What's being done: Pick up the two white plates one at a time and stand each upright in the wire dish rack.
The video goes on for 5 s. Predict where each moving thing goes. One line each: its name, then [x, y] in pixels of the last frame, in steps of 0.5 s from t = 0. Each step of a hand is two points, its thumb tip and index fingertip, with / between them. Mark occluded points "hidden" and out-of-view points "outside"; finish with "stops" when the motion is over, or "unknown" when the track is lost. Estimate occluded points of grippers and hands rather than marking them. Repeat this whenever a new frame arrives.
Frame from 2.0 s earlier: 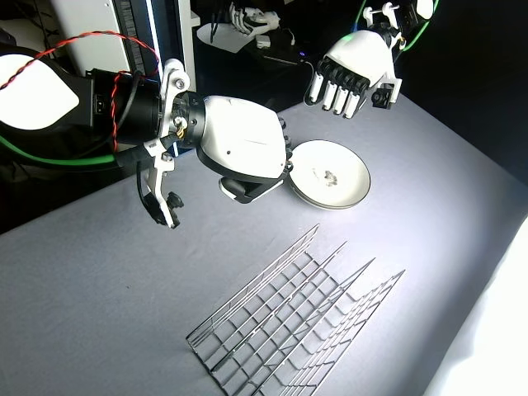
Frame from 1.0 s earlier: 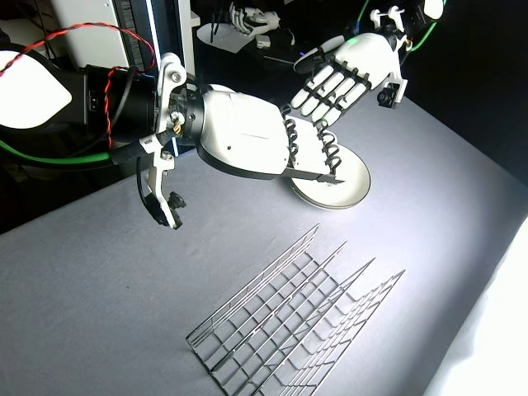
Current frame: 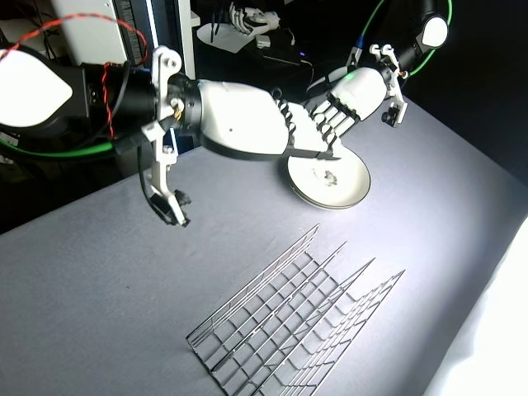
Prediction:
white plate: [329, 173] [329, 173] [329, 173] [329, 173] [328, 173] [328, 173] [328, 173] [320, 175] [295, 183] [308, 180] [318, 178]
left robot hand: [241, 107]/[327, 128] [233, 126]/[330, 132] [238, 160]/[333, 147] [240, 187]/[334, 153] [243, 186]/[332, 148] [260, 197]/[326, 155] [263, 198]/[322, 160] [269, 196]/[325, 158] [257, 204]/[305, 172] [263, 203]/[313, 170] [267, 203]/[318, 170]
right robot hand: [309, 92]/[302, 134] [327, 103]/[318, 146] [333, 107]/[323, 152] [334, 110]/[324, 155] [334, 114]/[325, 158] [337, 115]/[325, 159] [329, 116]/[319, 162] [315, 121]/[306, 164] [299, 127]/[285, 169] [305, 125]/[296, 169] [310, 124]/[305, 169]

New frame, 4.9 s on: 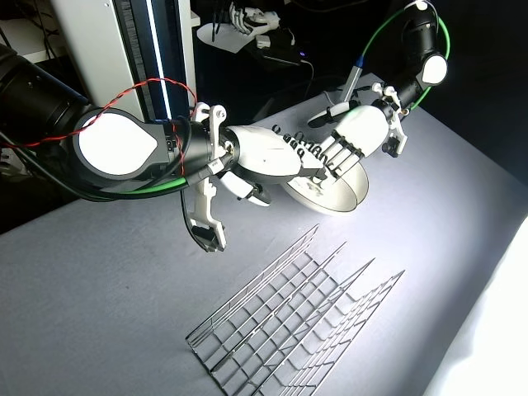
white plate: [318, 178] [318, 178] [318, 178] [318, 178] [318, 178] [318, 178] [318, 176] [320, 168] [326, 158] [337, 144] [360, 142]
left robot hand: [267, 202]/[318, 169] [267, 208]/[316, 174] [266, 214]/[314, 178] [280, 208]/[317, 176] [290, 199]/[316, 173] [294, 195]/[316, 172] [298, 189]/[321, 167] [307, 173]/[330, 156] [314, 156]/[341, 145] [323, 136]/[354, 127] [343, 129]/[380, 121]
right robot hand: [310, 124]/[305, 169] [310, 123]/[304, 168] [310, 123]/[304, 167] [310, 123]/[305, 167] [311, 123]/[307, 167] [320, 120]/[322, 166] [341, 107]/[352, 157] [359, 90]/[376, 140] [368, 82]/[392, 132] [371, 80]/[394, 130] [370, 81]/[393, 134]

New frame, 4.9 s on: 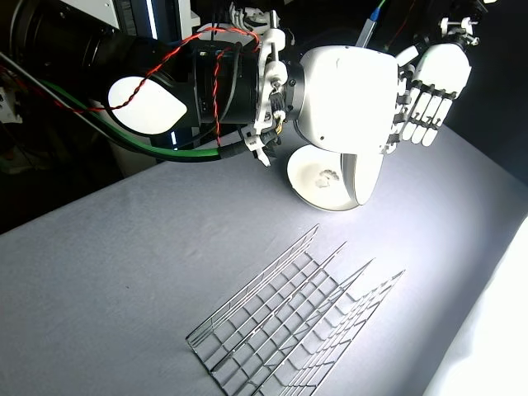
white plate: [361, 140] [357, 149] [353, 158] [347, 182] [341, 217] [334, 252] [305, 295] [285, 319] [280, 325] [275, 330] [272, 333]
wire dish rack: [293, 320] [293, 320] [293, 320] [293, 320] [293, 320] [293, 320] [293, 320] [289, 322] [282, 325] [275, 327] [271, 329]
left robot hand: [343, 128]/[380, 120] [341, 133]/[381, 126] [339, 138]/[382, 132] [336, 157]/[380, 156] [333, 186]/[374, 191] [330, 215]/[369, 226] [303, 254]/[342, 276] [283, 280]/[318, 304] [292, 260]/[353, 316] [302, 239]/[389, 327] [304, 221]/[403, 309]
right robot hand: [371, 81]/[394, 134] [366, 84]/[389, 137] [362, 86]/[383, 141] [355, 92]/[374, 145] [348, 99]/[362, 150] [340, 106]/[350, 155] [344, 108]/[357, 158] [339, 112]/[350, 162] [338, 113]/[348, 163] stops

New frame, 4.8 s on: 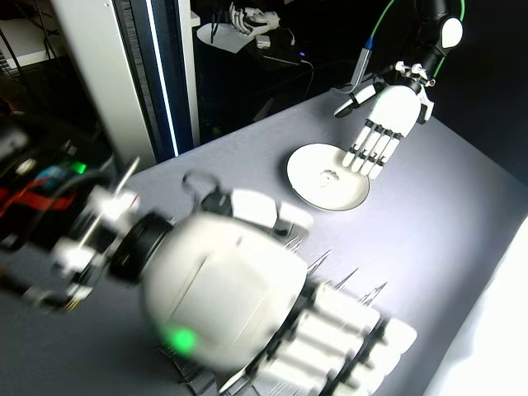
white plate: [328, 177] [332, 175] [337, 173] [340, 172] [340, 172] [340, 172] [340, 172] [337, 170] [333, 168] [331, 163] [332, 154]
left robot hand: [308, 226]/[410, 334] [299, 213]/[392, 271] [290, 200]/[374, 207] [284, 187]/[358, 157] [289, 180]/[348, 157] [295, 183]/[349, 162] [304, 188]/[350, 166] [309, 184]/[346, 165] [312, 177]/[341, 163] [314, 167]/[340, 155] [316, 152]/[345, 141]
right robot hand: [336, 115]/[346, 165] [334, 116]/[345, 166] [332, 116]/[344, 166] [330, 117]/[343, 167] [330, 117]/[343, 167] [330, 117]/[343, 167] [330, 117]/[343, 167] [332, 115]/[344, 165] [334, 113]/[346, 162] [340, 107]/[352, 157] [350, 96]/[367, 147]

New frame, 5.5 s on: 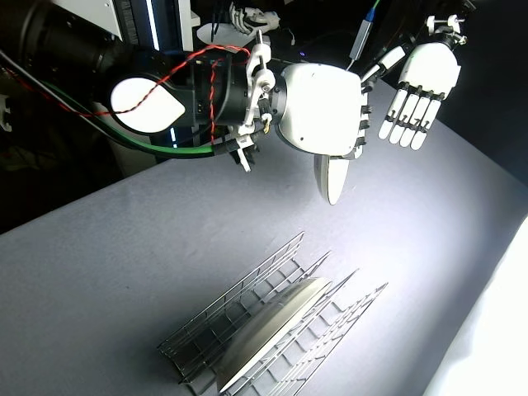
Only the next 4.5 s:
white plate: [333, 145] [338, 157] [340, 170] [323, 201] [302, 237] [292, 254] [289, 266] [285, 270] stops
left robot hand: [318, 137]/[351, 126] [325, 140]/[362, 132] [330, 145]/[369, 140] [316, 171]/[355, 173] [299, 206]/[334, 213] [290, 222]/[323, 235] [285, 231]/[318, 247] [271, 214]/[331, 230] [265, 184]/[343, 181] [260, 152]/[355, 124]
right robot hand: [360, 86]/[382, 137] [359, 88]/[383, 140] [358, 90]/[383, 143] [359, 92]/[380, 143] [358, 92]/[378, 144] [357, 92]/[377, 144] [356, 92]/[376, 144] [355, 93]/[375, 145] [352, 92]/[369, 145] [348, 91]/[361, 145]

